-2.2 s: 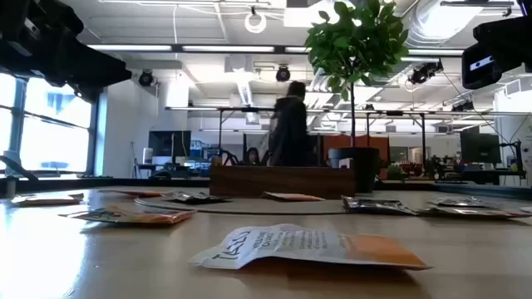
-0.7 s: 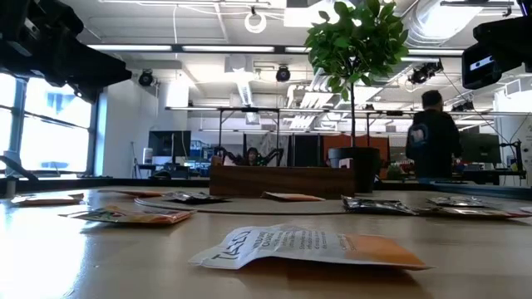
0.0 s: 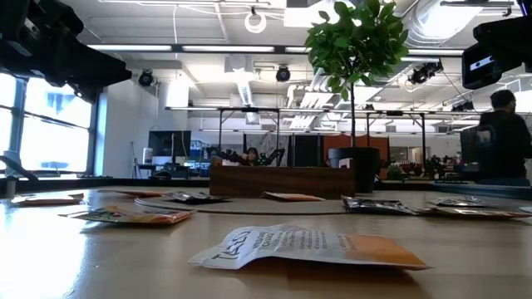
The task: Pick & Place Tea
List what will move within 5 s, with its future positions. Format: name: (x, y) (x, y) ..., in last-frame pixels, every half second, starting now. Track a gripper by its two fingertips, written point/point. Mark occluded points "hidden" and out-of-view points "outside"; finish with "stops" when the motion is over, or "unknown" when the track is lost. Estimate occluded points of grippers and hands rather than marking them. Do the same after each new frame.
robot's left gripper: (130, 75)/(124, 67) (130, 75)/(124, 67) (130, 75)/(124, 67) (130, 75)/(125, 67) (137, 67)/(136, 63) (136, 56)/(133, 48) (130, 54)/(129, 47) (130, 68)/(130, 62) (136, 58)/(136, 51) (140, 65)/(139, 57) (157, 92)/(156, 87)
robot's right gripper: (481, 30)/(479, 31) (481, 30)/(479, 31) (481, 30)/(479, 31) (481, 30)/(479, 31) (481, 30)/(479, 31) outside (445, 12)/(444, 13) (433, 4)/(427, 16) (394, 103)/(390, 118) (360, 163)/(356, 169) (372, 202)/(370, 205)

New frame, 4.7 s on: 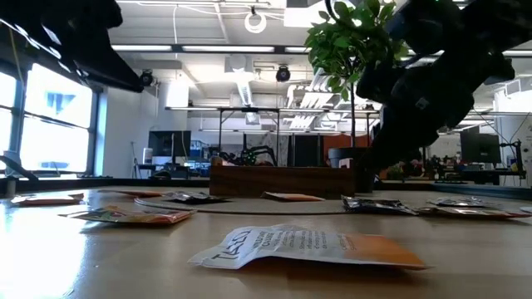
black Ahmad tea packet: (379, 206) (372, 207) (376, 207) (368, 207) (366, 202) (354, 196) (345, 192) (347, 192) (345, 191) (339, 188) (331, 176)
black Ahmad tea packet: (195, 198) (191, 198) (189, 198) (185, 197) stops
robot's left gripper: (144, 88)/(143, 83) (160, 90)/(159, 85) (160, 90)/(159, 84) (160, 90)/(160, 84) (159, 92)/(158, 87) (168, 83)/(167, 75) (200, 108)/(201, 97) (261, 129)/(266, 111) (301, 178)/(321, 152) (297, 183)/(315, 163) (303, 176)/(307, 172)
robot's right gripper: (359, 174)/(357, 180) (374, 205)/(371, 208) (369, 174)/(363, 181) (381, 217)/(373, 215) (373, 215)/(373, 215) (354, 171)/(354, 172) (351, 166)/(351, 167) (350, 165)/(350, 165) (350, 166)/(350, 166) (344, 157)/(344, 157) (338, 148)/(338, 148)

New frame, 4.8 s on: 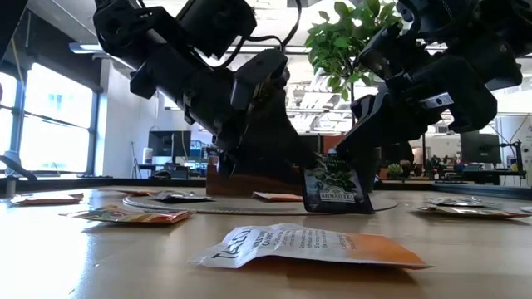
black Ahmad tea packet: (336, 185) (325, 165) (279, 143) (228, 116) (231, 134) (240, 162) (241, 173) (241, 176) stops
robot's left gripper: (299, 181)/(312, 167) (304, 174)/(305, 173) (264, 127)/(265, 127) (210, 87)/(210, 87) (224, 126)/(224, 126) (229, 154)/(229, 154) (224, 155)/(226, 156) (214, 153)/(219, 153) (170, 175)/(172, 169) (165, 194)/(168, 191) (170, 190)/(173, 184)
robot's right gripper: (339, 150)/(339, 150) (336, 149)/(334, 150) (310, 105)/(311, 103) (308, 74)/(312, 72) (302, 71)/(306, 71) stops

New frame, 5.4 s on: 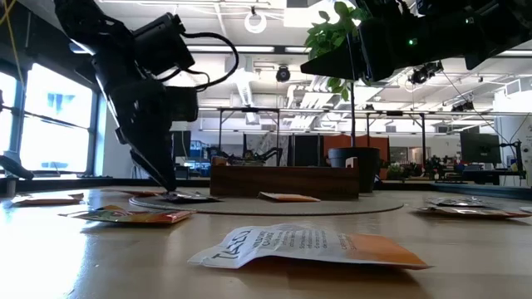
black Ahmad tea packet: (190, 197) (196, 197) (194, 193) (218, 159) (243, 131) (247, 151) (247, 163) (244, 172) stops
robot's left gripper: (171, 189)/(170, 179) (173, 200)/(174, 195) (179, 197)/(179, 197) (226, 149)/(226, 149) (229, 130)/(229, 130) (235, 141)/(235, 141) (236, 147)/(236, 148) (239, 146)/(236, 153) (243, 124)/(242, 137) (182, 100)/(179, 111) (116, 86)/(117, 95)
robot's right gripper: (301, 69)/(303, 69) (301, 69)/(303, 69) (301, 68)/(303, 68) (301, 67)/(302, 68) (302, 70)/(303, 70) (302, 71)/(303, 71) (302, 71)/(303, 72) (302, 72)/(303, 72) (302, 74)/(304, 74) (341, 108)/(341, 108) (394, 154)/(392, 155)

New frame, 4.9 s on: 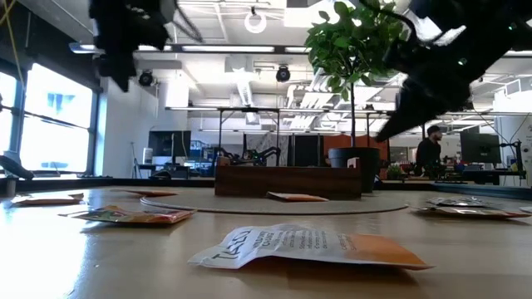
black Ahmad tea packet: (459, 202) (459, 202) (459, 202) (456, 201) (432, 189) (341, 139) (268, 108) (258, 139) (250, 166) (250, 173) (249, 176)
robot's left gripper: (127, 81)/(128, 90) (138, 99)/(140, 102) (190, 102)/(187, 100) (197, 134)/(194, 133) (199, 133)/(196, 133) (198, 133)/(198, 130) (198, 110)/(200, 105) (189, 114)/(190, 111) (189, 114)/(190, 111) (179, 118)/(176, 111) (80, 126)/(49, 105)
robot's right gripper: (378, 142)/(378, 142) (450, 186)/(446, 184) (453, 190)/(450, 191) (454, 206)/(450, 205) (445, 201)/(444, 201) (338, 132)/(339, 132) (263, 111)/(264, 111) (253, 151)/(253, 150) (252, 159)/(253, 152) (237, 129)/(241, 119) (228, 116)/(233, 109)

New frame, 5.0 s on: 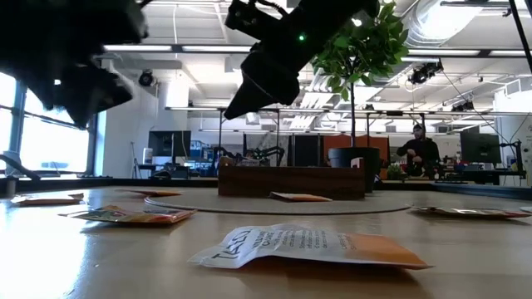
black Ahmad tea packet: hidden hidden hidden hidden hidden hidden (59, 170) (217, 111) (243, 145) (246, 157) (245, 169)
robot's left gripper: (80, 126)/(49, 105) outside outside outside outside outside (74, 155)/(73, 155) (226, 92)/(226, 92) (240, 135)/(240, 135) (242, 143)/(242, 143) (244, 153)/(240, 159)
robot's right gripper: (228, 116)/(233, 109) (227, 115)/(232, 109) (223, 112)/(227, 104) (212, 106)/(215, 100) (211, 105)/(215, 99) (211, 105)/(215, 99) (259, 107)/(259, 98) (351, 112)/(353, 107) (360, 115)/(361, 113) stops

